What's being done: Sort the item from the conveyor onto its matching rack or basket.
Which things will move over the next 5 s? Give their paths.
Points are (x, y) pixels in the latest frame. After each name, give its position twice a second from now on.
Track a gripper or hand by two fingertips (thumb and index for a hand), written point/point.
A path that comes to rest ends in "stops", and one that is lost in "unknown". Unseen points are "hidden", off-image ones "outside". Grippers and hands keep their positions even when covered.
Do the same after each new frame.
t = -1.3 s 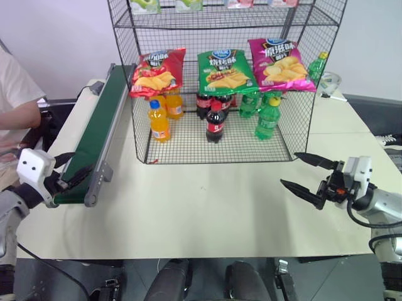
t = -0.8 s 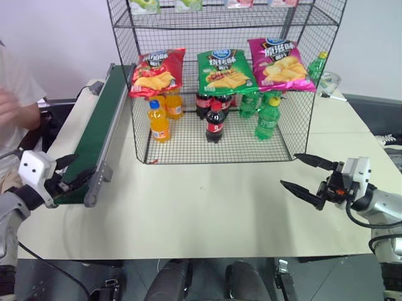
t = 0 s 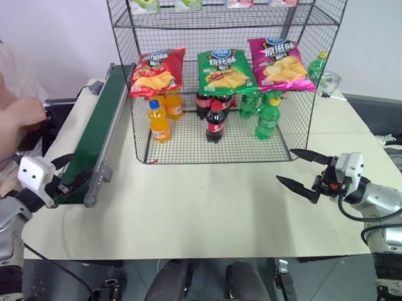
red bag of chips: (158, 73) (158, 69) (118, 55) (116, 65) (115, 74) (110, 86) (103, 101) (96, 120) (86, 143) (73, 167) (67, 184)
left gripper: (75, 153)/(94, 169) (76, 160)/(94, 173) (77, 163)/(96, 175) (78, 165)/(97, 178) (68, 173)/(87, 188) (38, 197)/(56, 211) (30, 204)/(46, 217) (40, 199)/(55, 212) (50, 196)/(63, 209) (56, 195)/(69, 207) (61, 197)/(69, 206)
right gripper: (290, 150)/(276, 176) (289, 151)/(275, 177) (288, 151)/(274, 177) (281, 152)/(269, 177) (274, 153)/(262, 179) (254, 157)/(245, 184) (237, 168)/(233, 198) (231, 172)/(229, 203) stops
human hand: (43, 107)/(46, 115) (90, 81)/(96, 90) (84, 48)/(99, 58) (103, 65)/(110, 71) (104, 84)/(106, 89) (59, 116)/(64, 124) (38, 130)/(44, 137) (36, 132)/(42, 137) (35, 135)/(41, 139) (34, 136)/(40, 140) (31, 151)/(36, 158)

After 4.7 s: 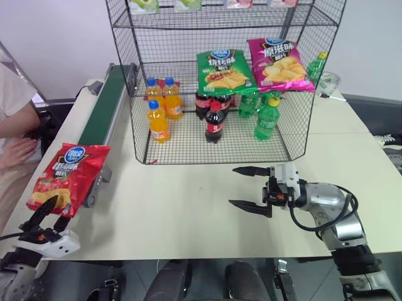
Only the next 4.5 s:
red bag of chips: (68, 179) (66, 187) (76, 176) (103, 135) (143, 99) (157, 72) (150, 69) (155, 72) (153, 74) (150, 75)
left gripper: (58, 195)/(71, 206) (62, 199)/(67, 205) (73, 184)/(75, 189) (96, 139)/(98, 145) (138, 102)/(140, 106) (155, 69)/(157, 74) (150, 61)/(155, 67) (156, 63)/(168, 71) (151, 62)/(168, 78) (146, 97)/(168, 109)
right gripper: (232, 170)/(228, 200) (233, 170)/(228, 200) (243, 160)/(235, 188) (269, 134)/(252, 157) (269, 130)/(250, 151) (264, 131)/(245, 152) (263, 131)/(243, 152) stops
human hand: (30, 138)/(37, 141) (31, 160)/(35, 169) (28, 174)/(30, 185) (27, 181)/(28, 190) (25, 182)/(26, 192) (23, 182)/(24, 192) (21, 182)/(23, 191) outside outside outside

